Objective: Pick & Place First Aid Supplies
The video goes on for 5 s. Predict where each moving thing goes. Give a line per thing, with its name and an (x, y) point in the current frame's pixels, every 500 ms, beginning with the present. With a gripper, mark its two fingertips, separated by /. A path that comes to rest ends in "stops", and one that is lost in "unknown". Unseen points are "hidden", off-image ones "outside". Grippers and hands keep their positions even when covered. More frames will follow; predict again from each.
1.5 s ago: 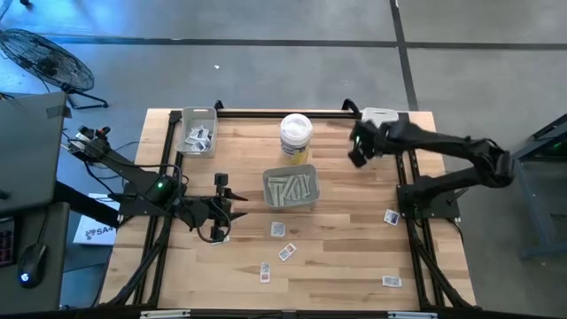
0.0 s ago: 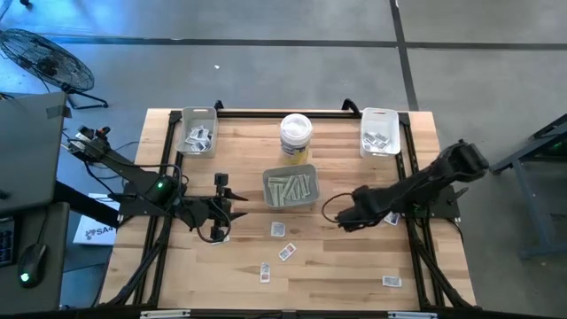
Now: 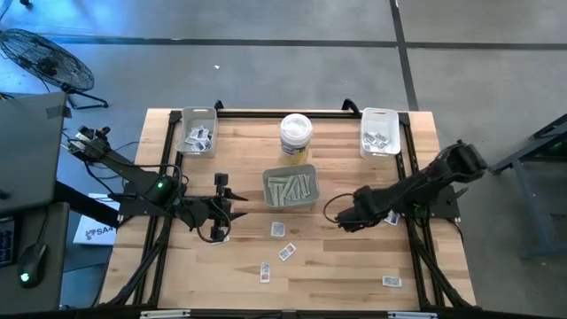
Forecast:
small white packet: (392, 217) (391, 217) (391, 217) (389, 217) (384, 216) (384, 216) (383, 216) (372, 218) hidden hidden hidden
robot's left gripper: (248, 201)/(247, 213) (248, 201)/(247, 213) (248, 201)/(247, 213) (248, 201)/(247, 213) (248, 201)/(247, 213) (248, 201)/(247, 213) (248, 201)/(247, 213) (248, 201)/(247, 213) (251, 202)/(251, 214) (254, 200)/(253, 213) (264, 224)/(260, 235)
robot's right gripper: (372, 215)/(375, 213) (382, 218)/(388, 216) (387, 220)/(393, 218) (383, 222)/(389, 219) (378, 220)/(383, 217) (377, 222)/(382, 219) (376, 216)/(377, 215) (364, 217)/(364, 217) (355, 230)/(355, 230) (321, 246)/(321, 246) (302, 256)/(302, 256)

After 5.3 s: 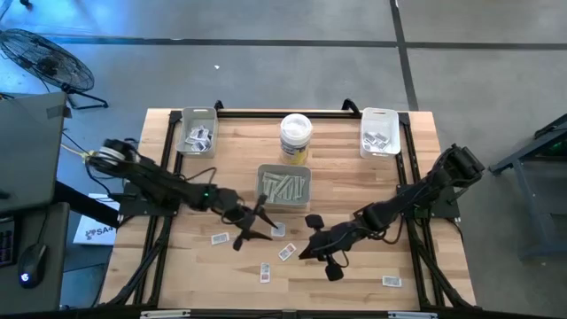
small white packet: hidden (295, 257) (294, 257) (276, 227) (245, 188) (213, 149) hidden hidden hidden hidden hidden
robot's left gripper: (277, 231)/(271, 241) (295, 246)/(288, 256) (289, 261)/(289, 262) (276, 231)/(276, 231) (232, 174)/(232, 174) (198, 150)/(198, 150) (191, 144)/(191, 144) (198, 141)/(198, 141) (202, 137)/(202, 137) stops
robot's right gripper: (300, 259)/(300, 259) (296, 259)/(296, 259) (298, 261)/(298, 261) (298, 259)/(296, 251) (298, 259)/(296, 249) (295, 254)/(294, 245) (293, 243)/(293, 234) (293, 250)/(293, 241) (294, 250)/(293, 241) (289, 236)/(289, 227) (288, 235)/(288, 226)

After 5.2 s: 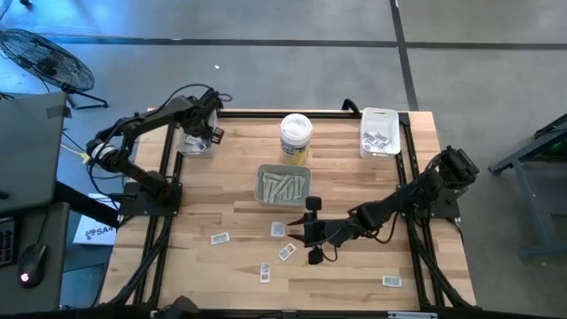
small white packet: (220, 238) (220, 238) (220, 238) hidden hidden hidden hidden (243, 239) (261, 250) (276, 249) (276, 250)
robot's left gripper: (198, 134)/(204, 137) (208, 140)/(214, 144) (232, 207)/(233, 215) (224, 243)/(223, 250) (229, 238)/(229, 245) (228, 235)/(228, 241) (229, 237)/(229, 237) (248, 247)/(248, 247) (263, 257)/(263, 257) (274, 253)/(274, 253) (274, 254)/(274, 254)
robot's right gripper: (288, 235)/(288, 226) (289, 235)/(288, 226) (289, 235)/(288, 226) (290, 237)/(290, 228) (290, 237)/(290, 229) (290, 237)/(290, 229) (290, 237)/(290, 229) (288, 239)/(288, 230) (276, 255)/(274, 247) stops

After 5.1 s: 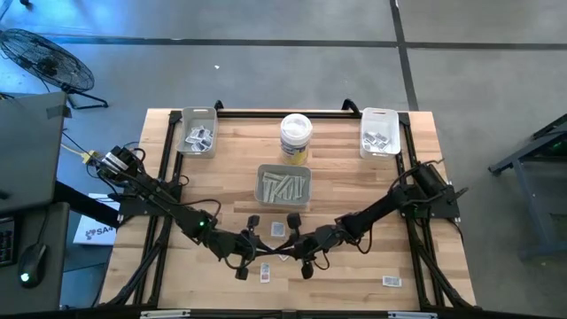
small white packet: (276, 251) hidden hidden hidden (377, 142) hidden (375, 141) stops
robot's left gripper: (274, 254)/(274, 254) (267, 255)/(265, 263) (257, 262)/(254, 270) (259, 257)/(256, 265) (259, 257)/(257, 265) (259, 257)/(257, 265) (259, 257)/(257, 265) (254, 254)/(251, 262) (254, 253)/(252, 261) (252, 245)/(250, 252) (250, 237)/(248, 245)
robot's right gripper: (274, 252)/(274, 252) (281, 250)/(280, 250) (333, 189)/(333, 189) (371, 139)/(371, 139) (382, 129)/(382, 129) (379, 135)/(380, 135) (373, 129)/(379, 127) (337, 172)/(340, 168) (314, 245)/(313, 239) (278, 268)/(277, 262) (269, 268)/(267, 260)

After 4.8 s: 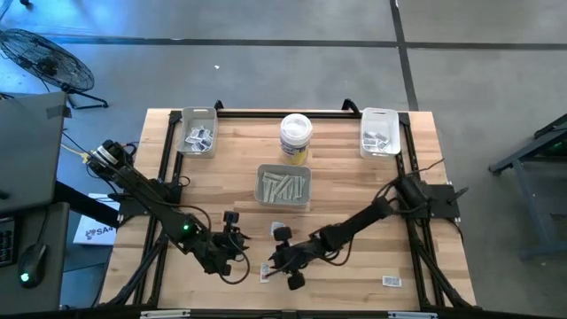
small white packet with red mark: (265, 273) (265, 273) (264, 271) (268, 267) (276, 263) (277, 262) hidden hidden hidden hidden (376, 139)
robot's right gripper: (271, 268)/(270, 262) (268, 269)/(266, 260) (268, 265)/(265, 257) (268, 257)/(268, 256) (274, 254)/(274, 254) (272, 256)/(271, 251) (272, 252)/(272, 249) (276, 247)/(276, 247) (308, 229)/(308, 229) (356, 178)/(356, 178) (380, 128)/(380, 128)

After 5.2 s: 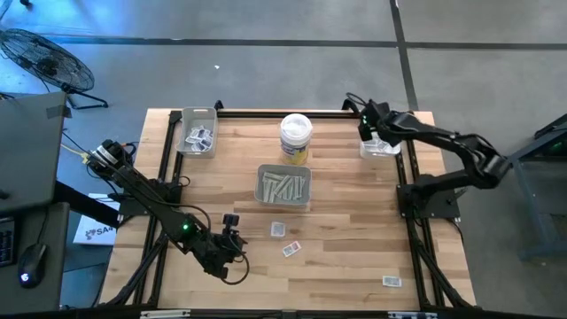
robot's right gripper: (385, 123)/(385, 123) (389, 125)/(389, 125) (384, 127)/(384, 127) (378, 130)/(380, 129) (372, 121)/(377, 119) (346, 156)/(350, 152) (329, 209)/(332, 204) (314, 240)/(315, 234) (287, 262)/(286, 255) stops

